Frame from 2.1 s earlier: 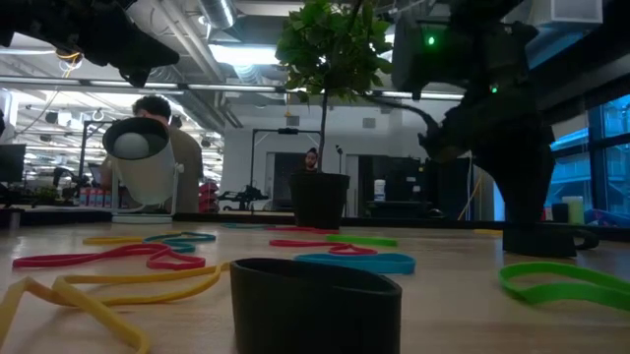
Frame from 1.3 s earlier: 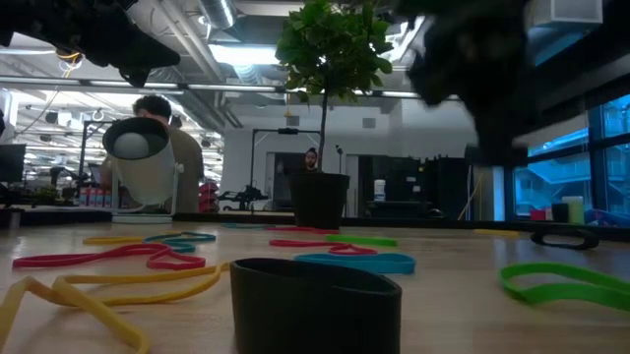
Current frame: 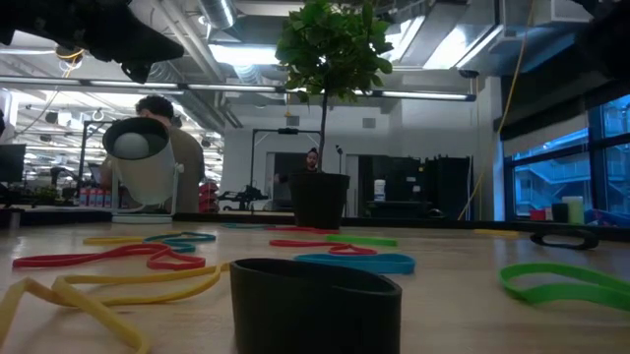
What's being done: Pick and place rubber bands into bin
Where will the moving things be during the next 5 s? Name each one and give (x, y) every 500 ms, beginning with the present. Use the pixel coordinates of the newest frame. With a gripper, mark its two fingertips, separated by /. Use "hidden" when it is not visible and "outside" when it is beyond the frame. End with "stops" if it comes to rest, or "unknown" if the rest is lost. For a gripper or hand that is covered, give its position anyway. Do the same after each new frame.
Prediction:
yellow rubber band: (130, 240) (130, 240) (130, 240) (130, 240) (130, 240) (130, 240) (130, 240) (130, 240) (132, 237) (150, 204) (184, 164)
robot's left gripper: (183, 52)/(183, 52) (183, 52)/(183, 52) (183, 53)/(183, 53) (183, 58)/(183, 58) (171, 89)/(171, 89) (183, 96)/(183, 95) (180, 165)/(179, 161) (135, 248)/(134, 250) (129, 251)/(129, 251) (160, 183)/(160, 183) (212, 125)/(212, 125)
robot's right gripper: outside outside outside (588, 120)/(588, 122) (475, 142)/(476, 143) (447, 138)/(447, 138) (461, 138)/(461, 138) (495, 116)/(495, 116) (506, 89)/(506, 89) stops

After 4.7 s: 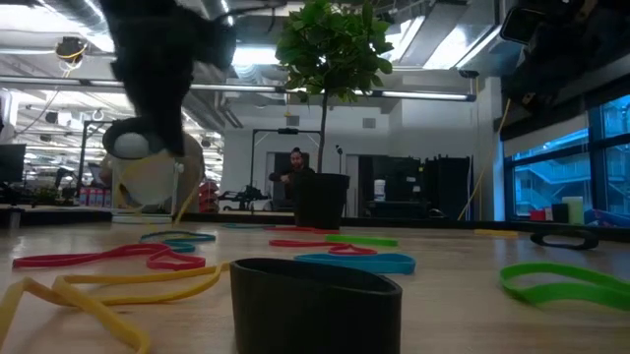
yellow rubber band: (159, 187) (201, 149) (287, 102) (487, 68) hidden hidden hidden hidden hidden hidden hidden
robot's left gripper: (182, 158)/(182, 158) (238, 90)/(238, 90) (302, 30)/(302, 30) outside outside outside outside outside (628, 48)/outside (389, 77)/(389, 76) (237, 56)/(237, 56)
robot's right gripper: (508, 92)/(508, 92) (508, 92)/(508, 92) (508, 93)/(508, 93) (503, 101)/(503, 101) (497, 104)/(497, 104) (497, 104)/(497, 104) (497, 104)/(497, 104) (497, 105)/(497, 105) (512, 120)/(512, 121) (501, 109)/(501, 109) (427, 118)/(427, 118)

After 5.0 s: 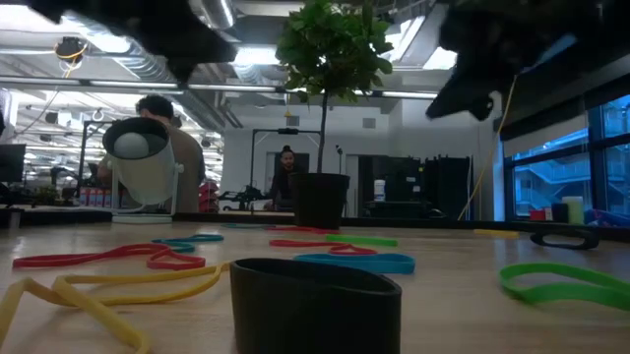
green rubber band: (361, 240) (361, 240) (361, 240) (368, 236) (378, 231) hidden hidden hidden hidden hidden hidden
robot's left gripper: (237, 56)/(237, 56) (182, 70)/(182, 70) (167, 70)/(167, 70) (163, 74)/(163, 73) (164, 72)/(164, 72) (167, 74)/(166, 74) (171, 74)/(171, 74) stops
robot's right gripper: (427, 118)/(427, 118) (373, 189)/(374, 189) (350, 229)/(356, 228) (365, 254)/(367, 254) (401, 179)/(401, 179) (627, 59)/(627, 59) outside outside outside outside outside

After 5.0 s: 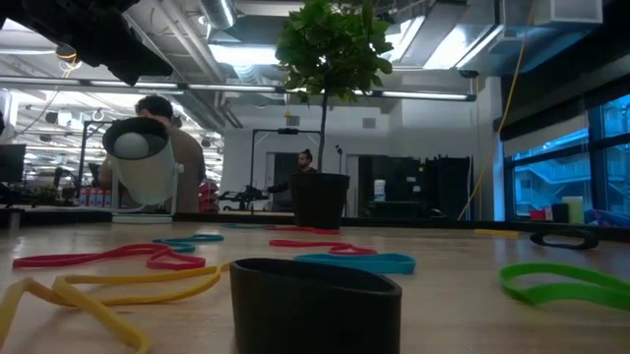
teal rubber band: (187, 242) (187, 242) (187, 242) (187, 242) (187, 242) (187, 242) (187, 240) (220, 205) (254, 171) hidden hidden
robot's left gripper: (172, 72)/(171, 72) (172, 71)/(172, 71) (187, 71)/(187, 71) (246, 73)/(246, 73) (234, 139)/(239, 137) (208, 211)/(216, 212) (187, 250)/(192, 252) (219, 203)/(220, 203) (323, 80)/(323, 80) outside outside
robot's right gripper: outside outside outside (501, 62)/(501, 62) (498, 95)/(497, 95) (508, 96)/(507, 97) (509, 95)/(508, 97) (508, 95)/(508, 96) (508, 95)/(507, 96) (488, 116)/(488, 116) (465, 98)/(465, 98)

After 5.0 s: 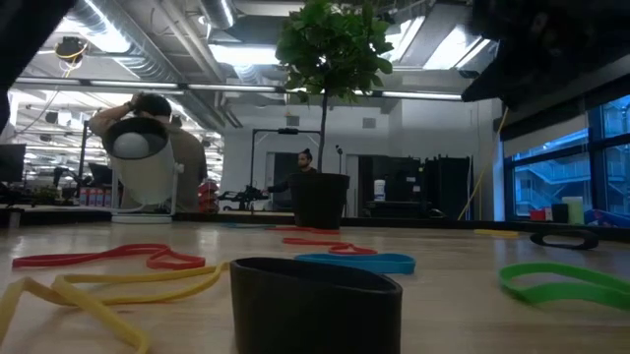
robot's left gripper: outside outside outside (599, 23)/(608, 14) (383, 64)/(383, 64) (211, 49)/(210, 49) (158, 45)/(158, 45) (148, 52)/(148, 52) stops
robot's right gripper: (465, 98)/(465, 98) (470, 99)/(470, 100) (472, 102)/(472, 102) (473, 111)/(473, 112) (482, 145)/(482, 146) (535, 196)/(536, 196) (542, 225)/(561, 223) (554, 255)/(562, 253) (558, 175)/(559, 175) outside outside

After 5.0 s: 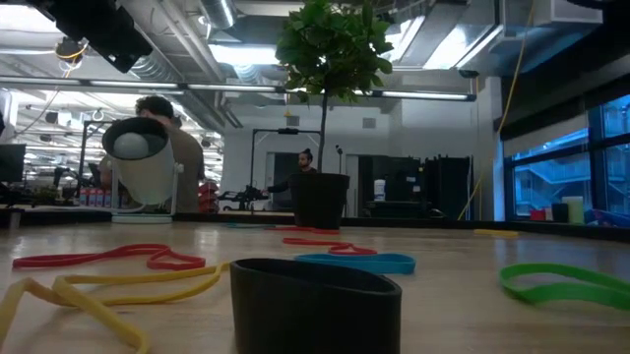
robot's left gripper: (150, 52)/(150, 51) (150, 52)/(149, 51) (150, 52)/(150, 51) (165, 60)/(165, 60) (194, 70)/(194, 70) (111, 116)/(109, 115) outside outside outside outside outside
robot's right gripper: outside outside outside (540, 99)/(540, 99) (459, 122)/(459, 122) (473, 156)/(473, 156) (452, 128)/(452, 128) (439, 105)/(439, 106) (424, 84)/(424, 84) (420, 79)/(420, 79) (424, 74)/(424, 74)

